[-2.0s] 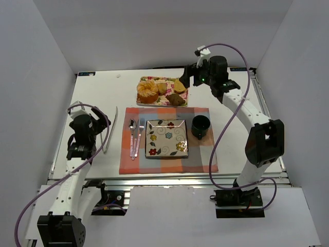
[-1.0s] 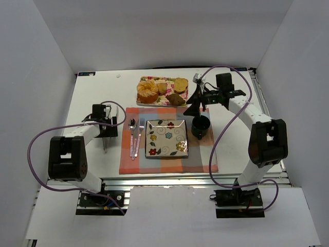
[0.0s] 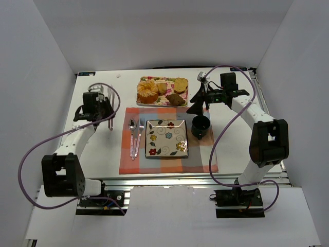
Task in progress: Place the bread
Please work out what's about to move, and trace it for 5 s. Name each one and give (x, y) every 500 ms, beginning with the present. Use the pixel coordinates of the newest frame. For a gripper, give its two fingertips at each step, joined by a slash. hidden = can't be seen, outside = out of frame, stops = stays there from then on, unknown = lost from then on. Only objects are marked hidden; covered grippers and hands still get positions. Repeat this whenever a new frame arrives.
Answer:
metal serving tongs: (111, 107) (123, 97) (132, 95) (133, 98) (133, 99) (132, 95) (134, 91) (140, 116) (145, 129) (145, 132) (145, 121)
large round orange bread: (148, 92) (148, 92) (148, 92) (148, 92) (148, 91) (148, 89) (154, 77) (165, 106) (173, 123) stops
robot's left gripper: (111, 114)/(115, 113) (123, 103)/(127, 99) (130, 102)/(134, 98) (130, 105)/(135, 100) (131, 106)/(134, 103) (132, 100)/(134, 98) (133, 98)/(135, 97) (141, 126)/(142, 124) (143, 135)/(145, 133) (141, 140)/(145, 136) (138, 126)/(143, 124)

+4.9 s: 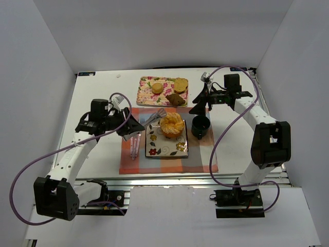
metal serving tongs: (144, 125) (145, 113) (148, 102) (153, 100) (154, 101) (156, 105) (158, 105) (148, 104) (135, 118) (131, 134) (134, 140)
dark brown croissant: (175, 99) (175, 99) (175, 99) (175, 99) (175, 99) (176, 99) (176, 98) (166, 91) (151, 102) (148, 121) (151, 126)
robot's left gripper: (140, 132)/(145, 128) (140, 118)/(143, 115) (145, 109)/(148, 106) (150, 108)/(153, 104) (151, 108)/(154, 105) (154, 113)/(158, 109) (155, 113)/(157, 110) (148, 107)/(150, 105) (129, 128)/(131, 125) (131, 143)/(133, 140) (132, 149)/(136, 144)

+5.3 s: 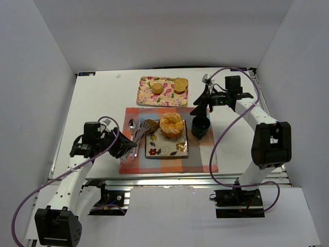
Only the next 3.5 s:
metal serving tongs: (135, 142) (135, 139) (134, 140) (123, 134) (103, 124) (96, 125) (100, 126) (102, 127)
dark brown croissant: (151, 127) (152, 129) (154, 132) (157, 134) stops
robot's left gripper: (132, 151)/(136, 145) (131, 146)/(136, 141) (130, 146)/(134, 141) (125, 138)/(127, 136) (100, 126)/(104, 125) (95, 130)/(101, 129) (91, 134)/(106, 131) (85, 121)/(99, 115)
robot's right gripper: (190, 113)/(193, 104) (190, 113)/(193, 104) (190, 113)/(193, 104) (190, 113)/(193, 104) (190, 114)/(193, 105) (190, 114)/(193, 105) (190, 113)/(194, 104) (192, 104)/(201, 97)

